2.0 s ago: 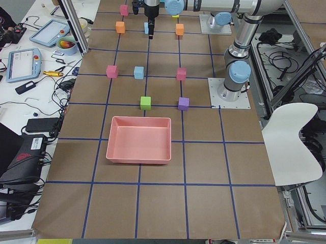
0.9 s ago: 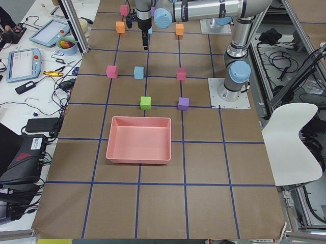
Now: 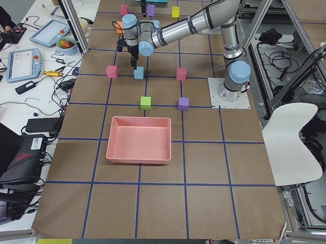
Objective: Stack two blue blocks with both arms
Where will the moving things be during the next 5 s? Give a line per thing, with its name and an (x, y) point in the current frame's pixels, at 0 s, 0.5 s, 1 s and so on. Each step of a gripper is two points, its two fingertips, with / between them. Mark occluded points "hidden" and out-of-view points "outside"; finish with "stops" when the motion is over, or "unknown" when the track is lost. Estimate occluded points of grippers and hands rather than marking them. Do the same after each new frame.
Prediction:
light blue block: (139, 73) (139, 73) (139, 73) (139, 72) (137, 69) (136, 67) (136, 66) (137, 64) (138, 63) (139, 60) (148, 53)
light blue block: (148, 28) (148, 28) (148, 28) (148, 28) hidden hidden (165, 47) (166, 48) stops
left gripper: (134, 69)/(135, 63) (135, 75)/(136, 69) (135, 76)/(136, 70) (135, 75)/(135, 70) (134, 72)/(134, 67) (132, 69)/(133, 65) (131, 69)/(132, 64) (133, 67)/(133, 62) (134, 65)/(134, 60) (135, 63)/(136, 58) (144, 56)/(145, 51)
right gripper: (144, 17)/(144, 13) (144, 25)/(144, 21) (146, 29)/(146, 24) (149, 31)/(149, 27) (153, 34)/(153, 29) (157, 36)/(157, 32) (163, 47)/(163, 43) (164, 50)/(164, 46) (163, 51)/(163, 46) (161, 50)/(161, 44) (160, 43)/(160, 38)

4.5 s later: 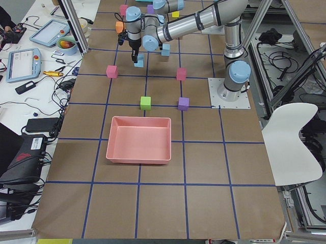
light blue block: (139, 60) (148, 54) (157, 47) (165, 41) stops
left gripper: (135, 63)/(135, 58) (144, 56)/(144, 52) (153, 49)/(153, 45) (162, 43)/(162, 39) (163, 44)/(163, 40) (163, 45)/(163, 41) (163, 46)/(163, 41) (163, 47)/(163, 41) (162, 46)/(162, 40) (159, 45)/(159, 39) (154, 44)/(154, 39)
right gripper: (161, 50)/(161, 44) (160, 43)/(160, 38) (159, 36)/(159, 32) (159, 31)/(159, 26) (160, 31)/(160, 27) (161, 32)/(161, 27) (161, 33)/(161, 29) (161, 34)/(161, 30) (161, 33)/(161, 28) (160, 32)/(160, 27) outside

